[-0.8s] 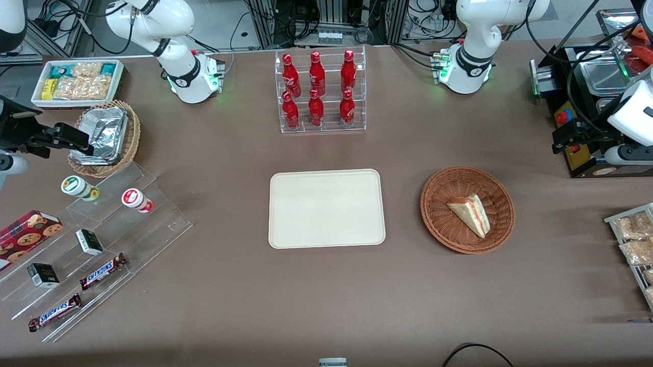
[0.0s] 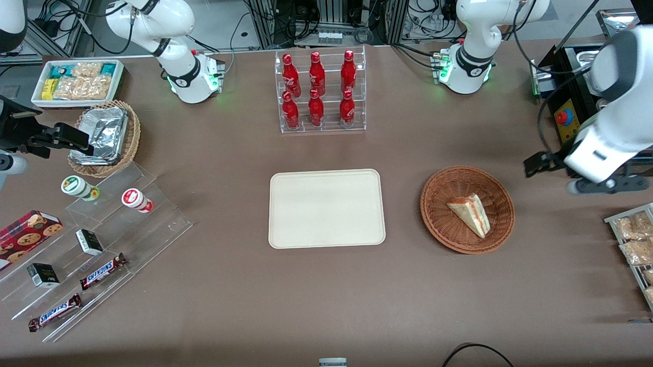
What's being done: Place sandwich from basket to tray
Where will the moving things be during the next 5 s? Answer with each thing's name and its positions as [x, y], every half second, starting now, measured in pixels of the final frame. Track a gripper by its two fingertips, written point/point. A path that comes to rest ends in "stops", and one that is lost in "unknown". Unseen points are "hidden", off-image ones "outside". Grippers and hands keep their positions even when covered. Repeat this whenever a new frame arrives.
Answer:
triangular sandwich: [470, 214] [470, 214] [470, 214] [470, 214] [477, 216] [447, 207] [388, 197] [344, 196] [328, 202] stops
gripper: [528, 174]/[566, 171] [482, 199]/[509, 187] [468, 209]/[491, 195] [462, 212]/[483, 198] [467, 212]/[475, 207] [457, 195]/[463, 193] [376, 177]/[382, 176] [334, 181]/[340, 181] [324, 192]/[329, 192] [321, 196]/[331, 196] [307, 194]/[336, 193]

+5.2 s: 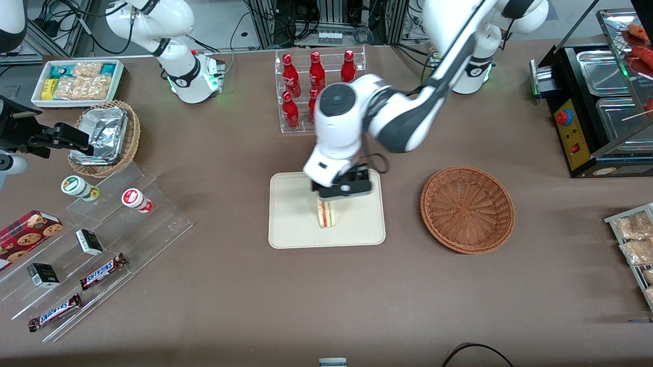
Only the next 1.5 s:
gripper: [324, 195]/[355, 189] [398, 205]/[432, 192] [472, 183]/[510, 173] [518, 162]/[559, 157]

